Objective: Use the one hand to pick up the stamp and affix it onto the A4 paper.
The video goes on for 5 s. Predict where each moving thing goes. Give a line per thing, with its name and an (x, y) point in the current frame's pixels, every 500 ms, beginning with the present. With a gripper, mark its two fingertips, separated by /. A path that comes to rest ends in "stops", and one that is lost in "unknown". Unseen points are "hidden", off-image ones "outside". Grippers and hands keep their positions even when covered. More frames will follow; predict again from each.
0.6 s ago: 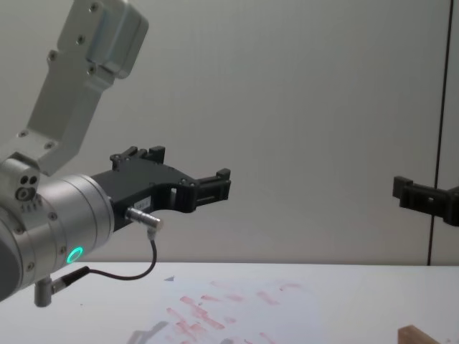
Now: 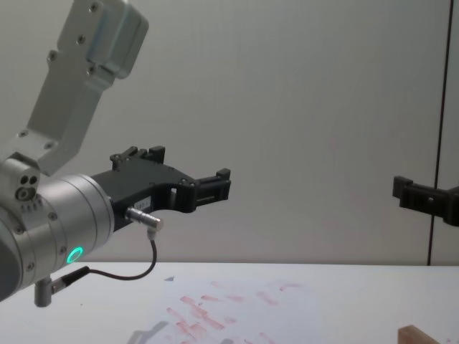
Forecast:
wooden block stamp: (418, 340) (418, 340) (418, 340) (418, 340) (418, 340) (418, 340) (418, 340) (417, 340) (417, 340) (408, 333) (369, 295)
robot's right gripper: (389, 195)/(452, 183) (389, 195)/(452, 183) (390, 196)/(453, 184) (408, 232)/outside (431, 306)/outside outside outside/(447, 339) outside outside outside (385, 328)/(398, 322)

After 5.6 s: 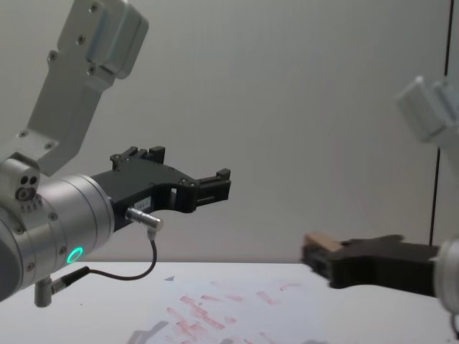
wooden block stamp: (323, 249) (280, 289) (248, 335) (246, 340) (243, 340) (265, 285) (315, 225) (392, 260) (422, 287) (429, 310) (429, 332)
robot's right gripper: (298, 264)/(311, 259) (240, 312)/(252, 306) outside outside outside (219, 282)/(232, 276) (293, 238)/(306, 234) (375, 276)/(388, 272) (403, 301)/(416, 296) (408, 332)/(422, 326) outside/(429, 338)

